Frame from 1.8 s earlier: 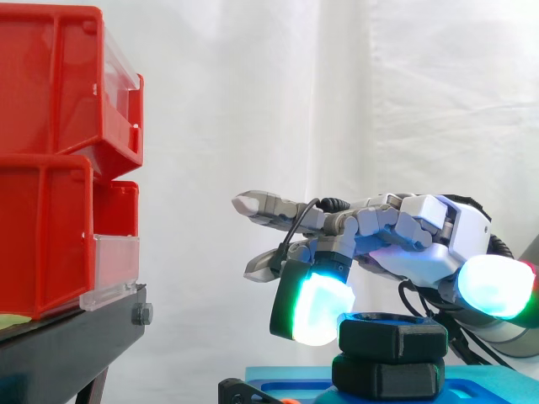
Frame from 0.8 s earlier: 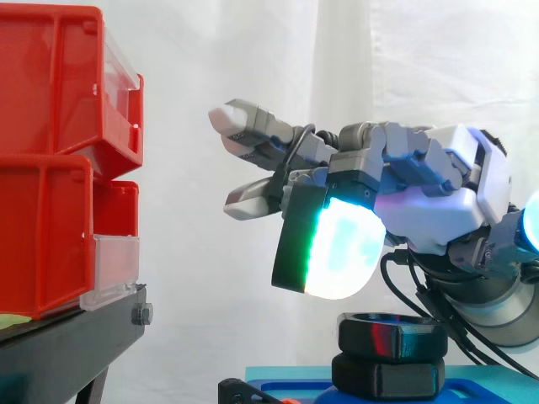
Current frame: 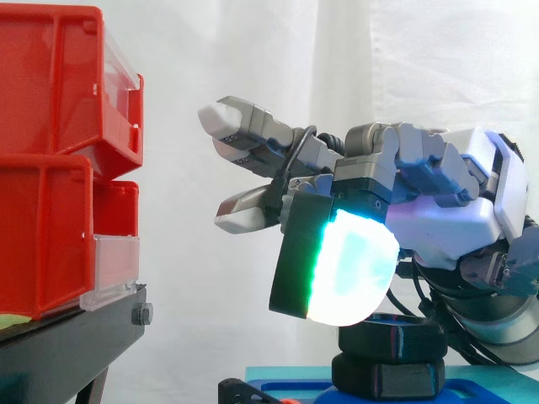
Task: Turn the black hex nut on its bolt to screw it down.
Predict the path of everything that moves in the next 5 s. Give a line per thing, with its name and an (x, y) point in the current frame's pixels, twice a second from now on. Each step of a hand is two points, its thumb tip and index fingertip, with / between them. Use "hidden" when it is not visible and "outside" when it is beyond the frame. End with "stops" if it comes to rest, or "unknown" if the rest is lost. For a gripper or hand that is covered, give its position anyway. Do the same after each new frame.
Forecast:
black hex nut: (392, 338) (393, 333) (394, 329) (394, 325) (392, 338) stops
five-fingered robot hand: (537, 257)/(339, 309) (518, 269)/(303, 322) (497, 282)/(267, 334) (480, 286)/(259, 337) (518, 254)/(278, 312) (496, 256)/(273, 320) (475, 257)/(269, 327) (460, 259)/(265, 336) (472, 261)/(266, 347) (480, 269)/(275, 370) (480, 272)/(285, 374)

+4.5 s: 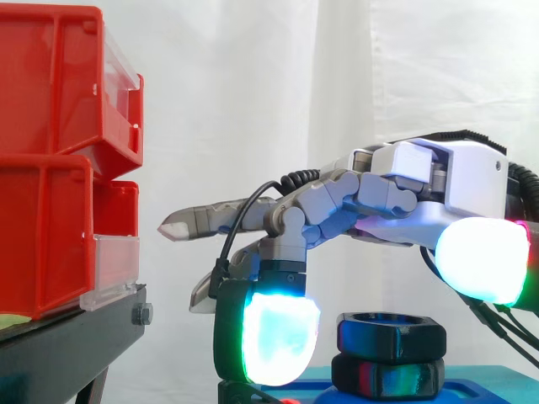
five-fingered robot hand: (480, 269)/(275, 370) (480, 272)/(285, 374) (480, 274)/(294, 378) (479, 276)/(302, 380) (474, 275)/(302, 374) (465, 284)/(301, 359) (459, 308)/(300, 348) (460, 351)/(301, 353) (461, 369)/(301, 356) (461, 385)/(298, 357) (469, 359)/(301, 335)

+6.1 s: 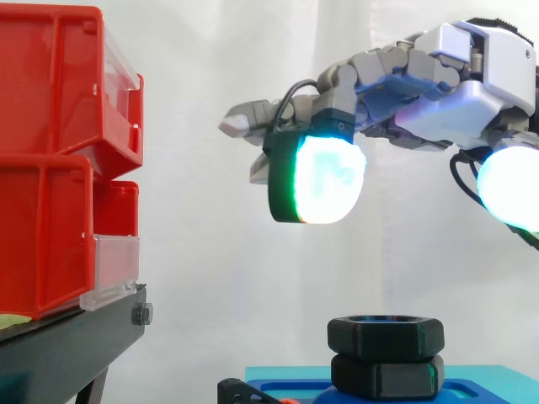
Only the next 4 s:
five-fingered robot hand: (518, 202)/(324, 209) (534, 194)/(401, 219) (537, 120)/(484, 140) (537, 114)/(508, 122) (537, 177)/(495, 175) (537, 177)/(490, 174) (537, 173)/(478, 163) (537, 168)/(465, 157) (537, 168)/(464, 157)

